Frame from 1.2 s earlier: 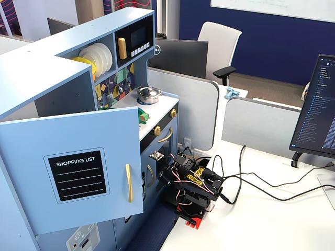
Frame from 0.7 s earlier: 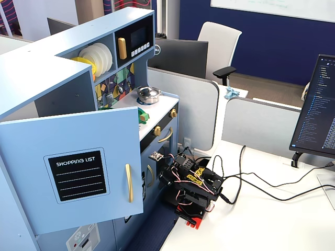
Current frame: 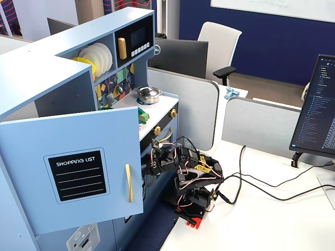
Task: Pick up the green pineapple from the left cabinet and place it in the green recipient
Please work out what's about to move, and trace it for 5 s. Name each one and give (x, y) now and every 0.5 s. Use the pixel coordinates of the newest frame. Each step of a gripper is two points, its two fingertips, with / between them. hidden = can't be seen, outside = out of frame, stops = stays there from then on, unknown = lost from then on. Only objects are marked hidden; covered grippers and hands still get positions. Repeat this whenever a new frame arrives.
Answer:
black robot gripper: (129, 173)/(129, 176) (119, 164)/(120, 173) (107, 166)/(110, 181) (97, 167)/(101, 185) (90, 169)/(94, 184) (86, 172)/(88, 182) (84, 168)/(86, 178) (93, 162)/(95, 172) (112, 146)/(113, 155) (117, 126)/(116, 136) (117, 117)/(114, 129)

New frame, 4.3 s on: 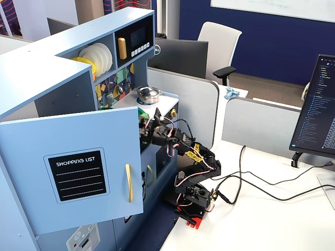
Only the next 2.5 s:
black robot gripper: (118, 130)/(117, 139) (117, 121)/(115, 132) (116, 111)/(113, 125) (115, 102)/(111, 118) (133, 139)/(130, 148) (150, 176)/(148, 179)

